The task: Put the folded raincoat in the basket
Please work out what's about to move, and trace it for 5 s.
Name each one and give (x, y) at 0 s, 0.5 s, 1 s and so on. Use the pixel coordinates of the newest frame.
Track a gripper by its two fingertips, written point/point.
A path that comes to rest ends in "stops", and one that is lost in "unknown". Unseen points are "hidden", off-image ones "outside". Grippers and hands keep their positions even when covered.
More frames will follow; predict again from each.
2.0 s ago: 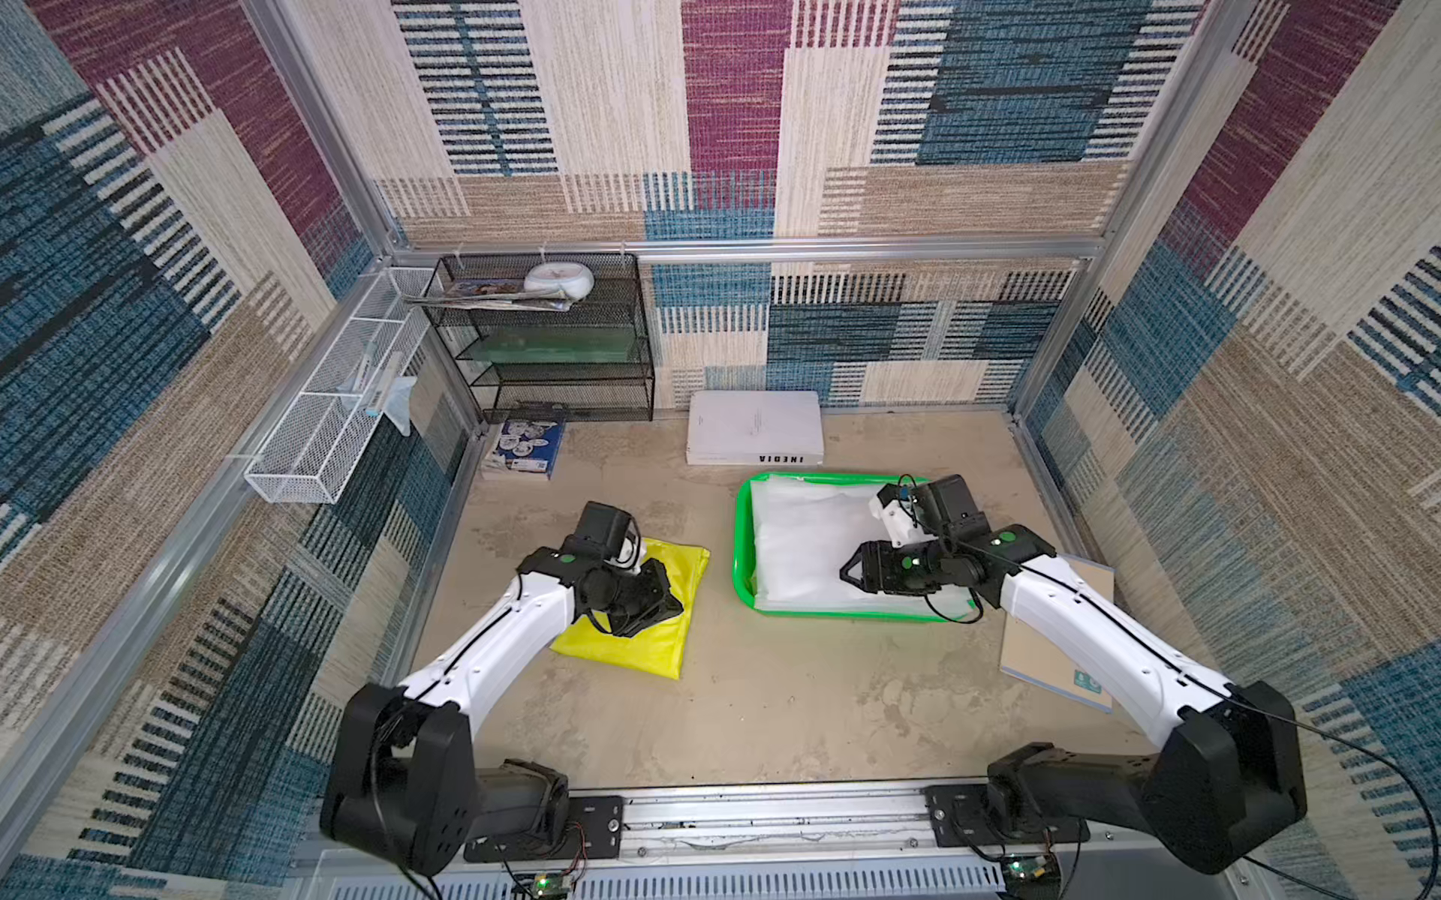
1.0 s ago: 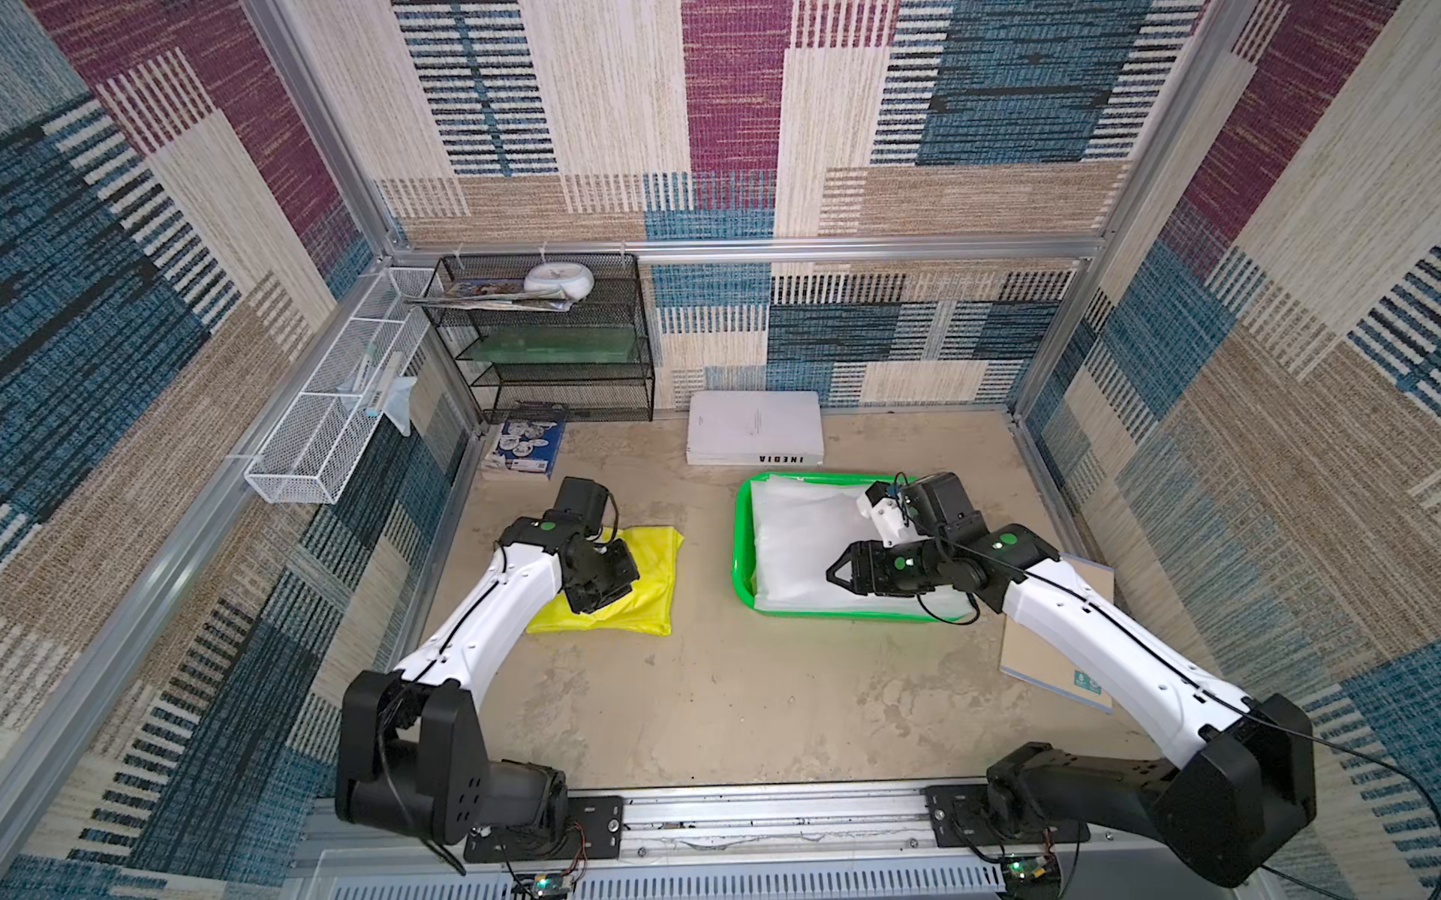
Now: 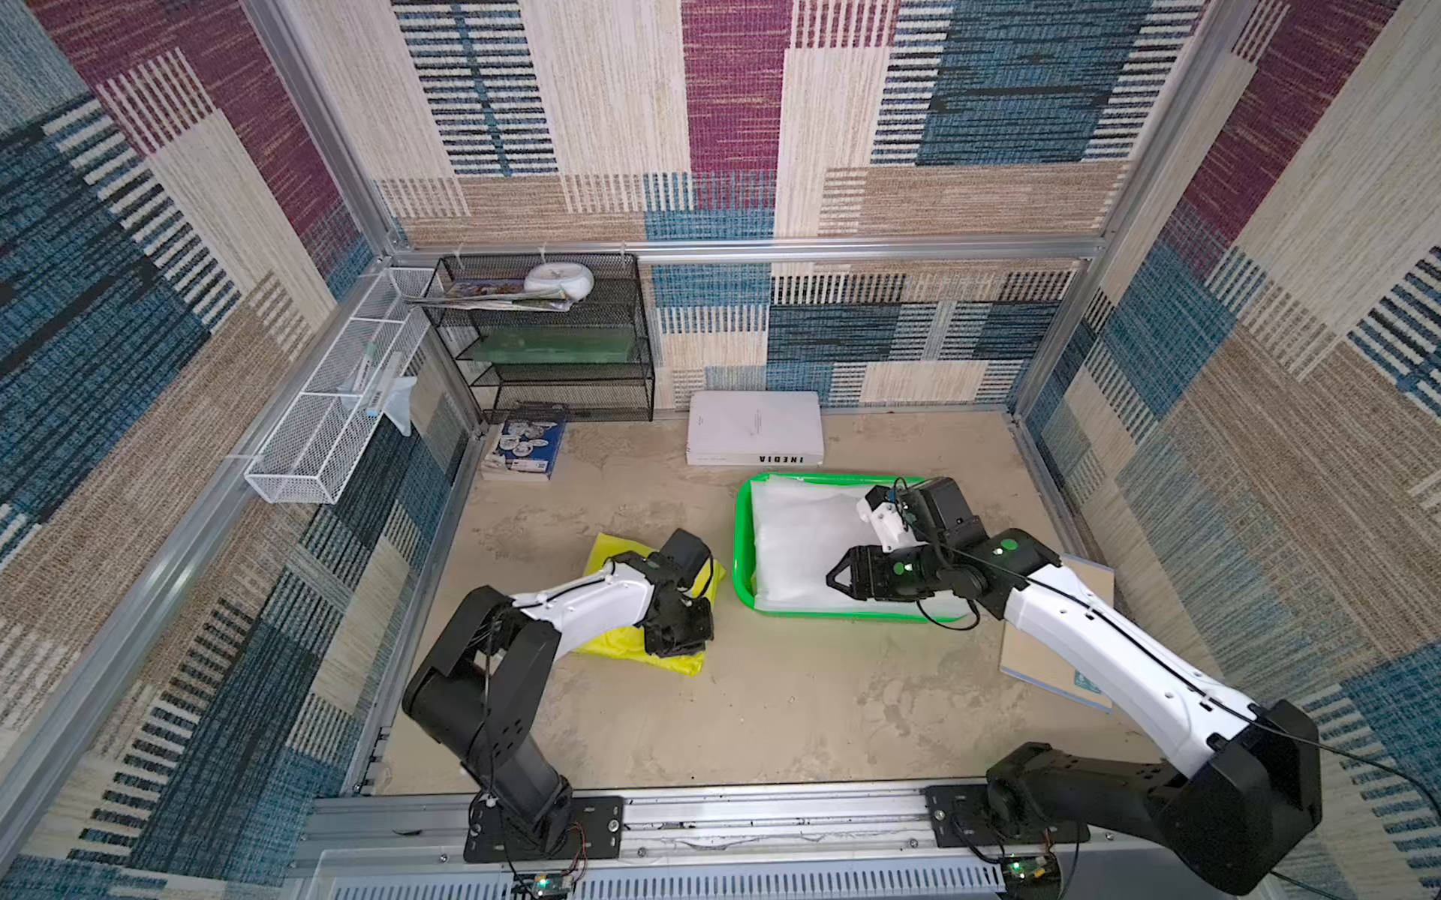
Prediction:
yellow folded raincoat: (648, 603) (651, 626) (651, 628) (651, 628) (651, 628) (656, 633) (678, 650) (679, 653) (680, 655) (690, 655) (735, 659)
green basket with white lining: (853, 544) (853, 544) (853, 544) (844, 504) (845, 491) stops
robot's left gripper: (692, 655)/(701, 653) (660, 605)/(675, 598) (639, 590)/(652, 583) (638, 594)/(651, 588) (640, 605)/(653, 598) (644, 674)/(658, 668) (698, 708)/(714, 702) (711, 651)/(723, 647) (656, 649)/(666, 645) (652, 646)/(662, 642) (647, 648)/(681, 634)
robot's right gripper: (828, 580)/(856, 581) (812, 616)/(833, 618) (825, 650)/(854, 648) (808, 585)/(837, 578) (852, 583)/(882, 579) (826, 609)/(855, 610) (782, 635)/(809, 643) (775, 647)/(800, 656) (749, 659)/(766, 667) (744, 654)/(744, 654) (816, 658)/(826, 657)

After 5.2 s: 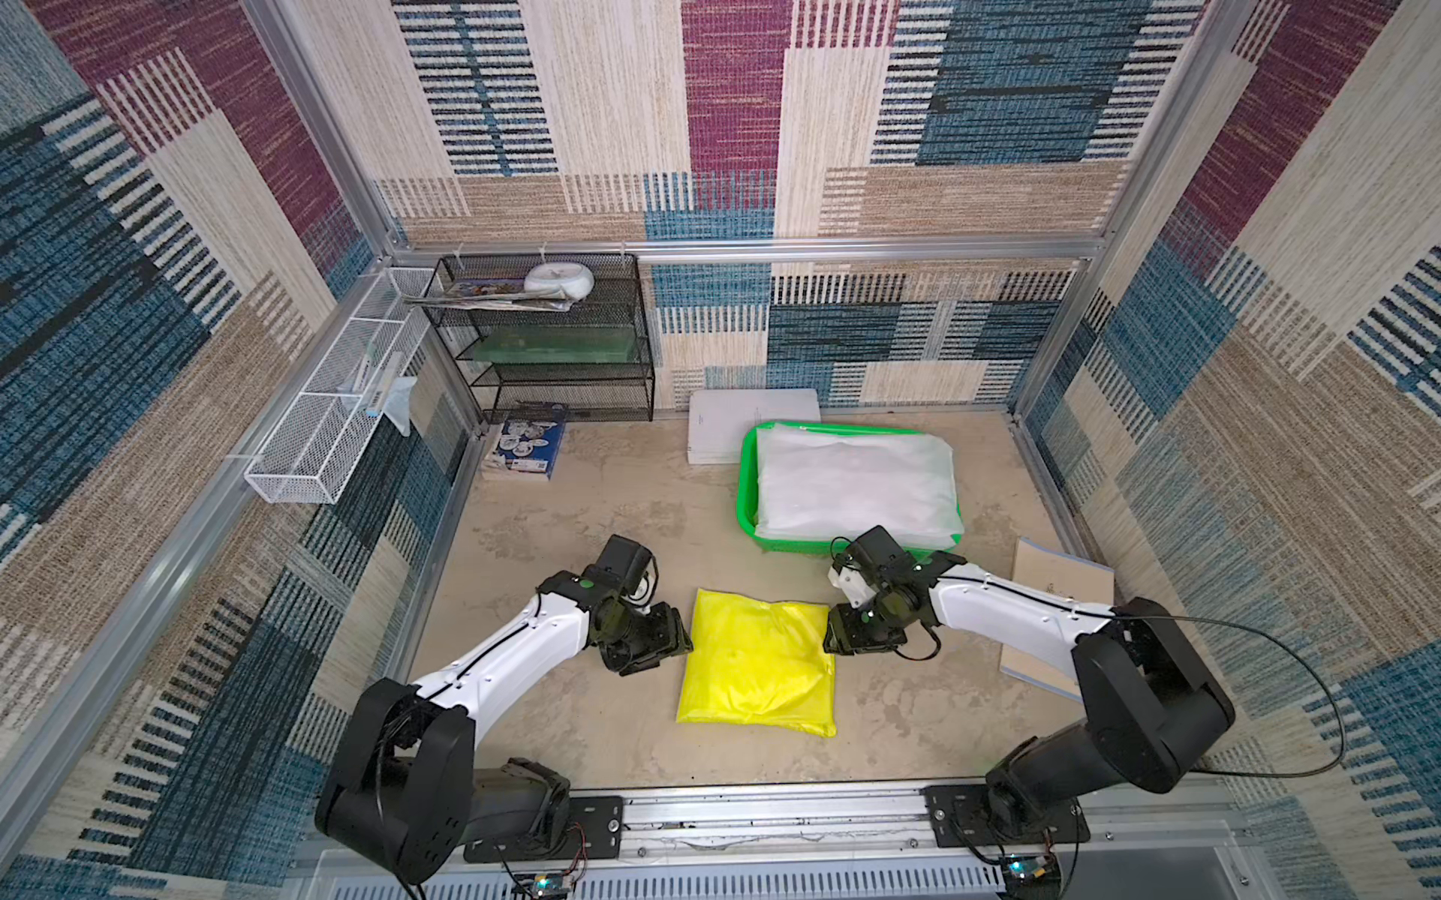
yellow folded raincoat: (759, 661) (759, 661) (759, 661) (758, 649) (752, 598) (835, 461) (858, 477) (858, 482) (858, 486) (858, 488) (848, 497)
robot's left gripper: (660, 663)/(692, 649) (673, 684)/(697, 672) (676, 682)/(698, 672) (692, 673)/(696, 672) (686, 612)/(687, 611) (770, 474)/(771, 473) (798, 487)/(799, 486) (790, 502)/(802, 494) (763, 476)/(780, 467) (735, 503)/(761, 497) (735, 520)/(738, 520)
robot's right gripper: (825, 649)/(849, 646) (816, 657)/(836, 659) (819, 653)/(820, 654) (821, 654)/(822, 654) (818, 593)/(819, 593) (899, 453)/(901, 454) (916, 469)/(918, 470) (913, 484)/(921, 488) (913, 462)/(937, 473) (923, 470)/(951, 482) (922, 471)/(949, 484)

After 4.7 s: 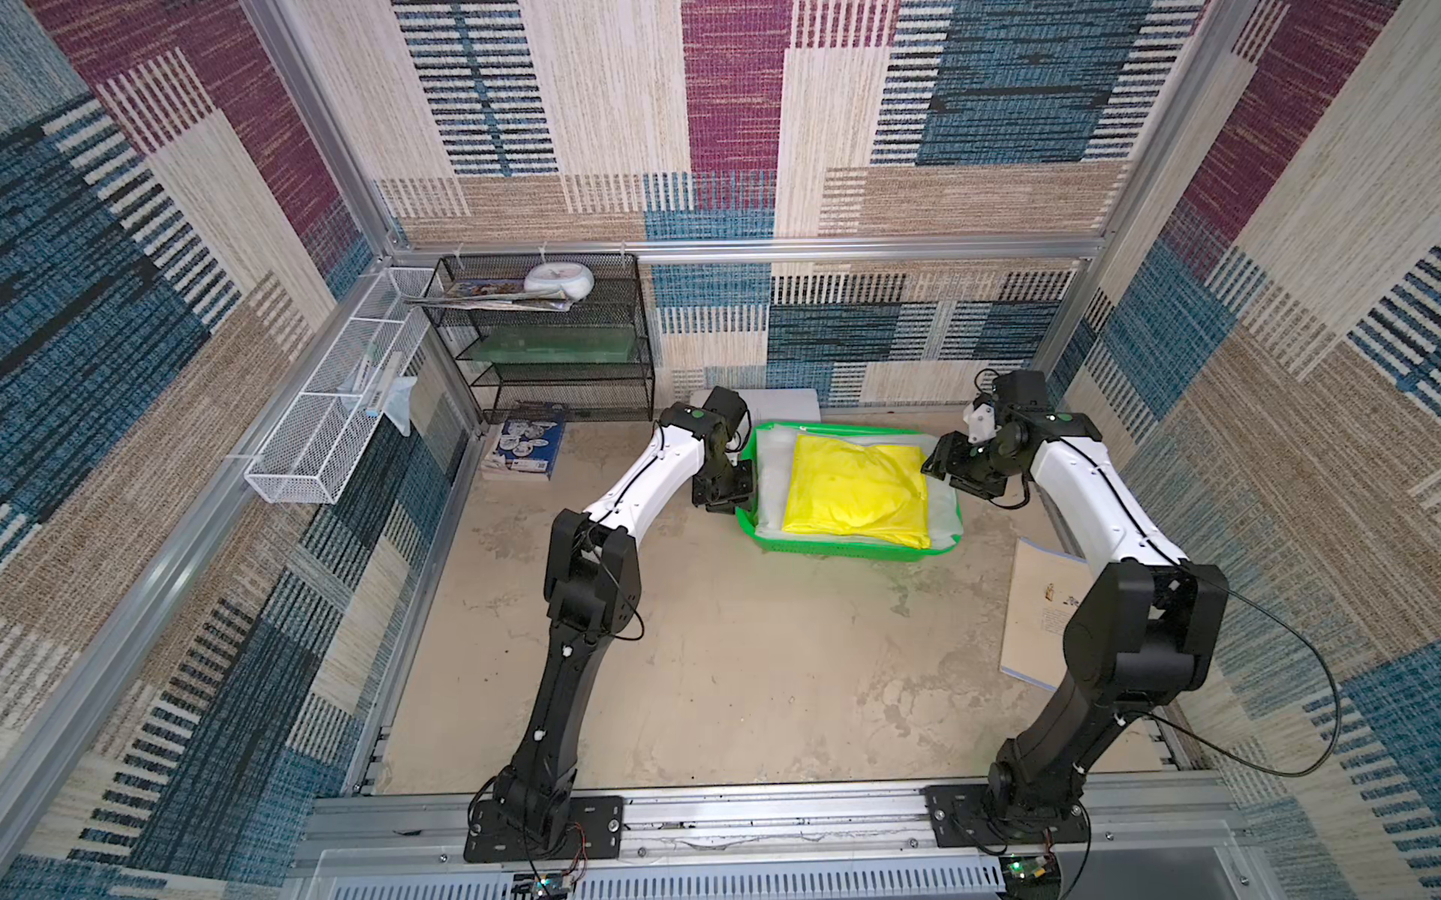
yellow folded raincoat: (858, 488) (838, 512) (804, 574) (790, 598) (788, 594) stops
green basket with white lining: (849, 488) (826, 514) (793, 574) (779, 598) stops
robot's left gripper: (736, 511)/(751, 508) (708, 549)/(713, 548) (634, 644)/(665, 639) (669, 613)/(694, 607) (696, 617)/(719, 610) (699, 601)/(721, 594) (720, 579)/(723, 577) (730, 629)/(731, 629) (725, 626)/(727, 625) (751, 612)/(753, 611) (738, 634)/(740, 633)
robot's right gripper: (923, 469)/(951, 482) (917, 477)/(944, 491) (894, 507)/(915, 519) (858, 556)/(876, 566) (842, 564)/(851, 568) (829, 544)/(832, 546) (822, 523)/(831, 526) (803, 538)/(804, 538) (833, 519)/(834, 519) (818, 572)/(819, 572) (847, 607)/(857, 608)

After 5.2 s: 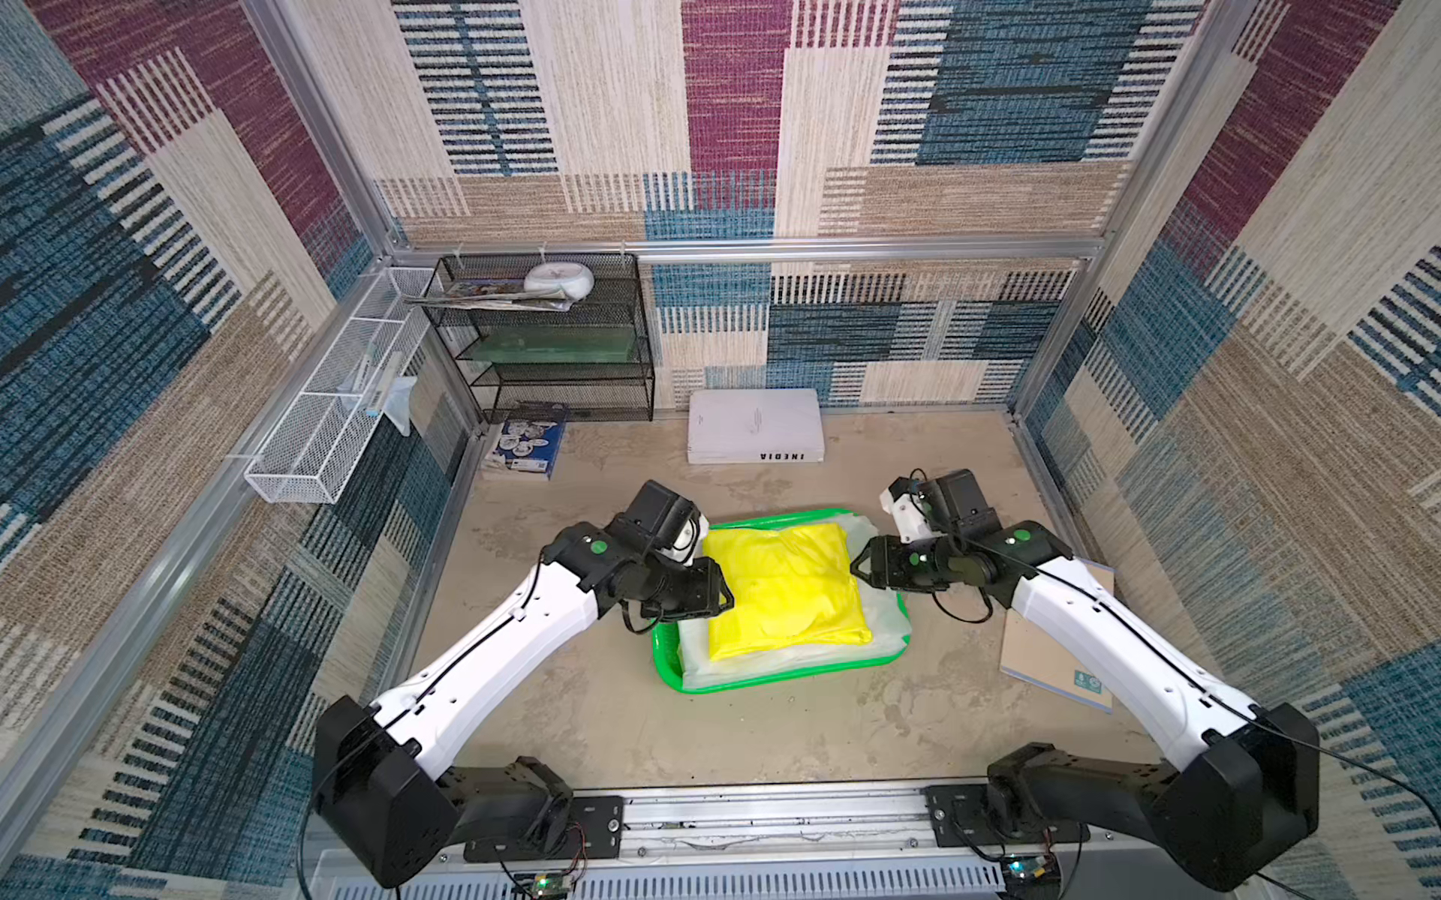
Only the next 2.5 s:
robot's left gripper: (706, 606)/(732, 603) (520, 603)/(578, 574) (513, 585)/(570, 564) (531, 555)/(583, 546) (549, 542)/(603, 540) (550, 543)/(604, 541)
robot's right gripper: (853, 568)/(880, 571) (935, 536)/(979, 550) (963, 560)/(1009, 575) (968, 542)/(1011, 552) (953, 524)/(1012, 534) (952, 525)/(1011, 534)

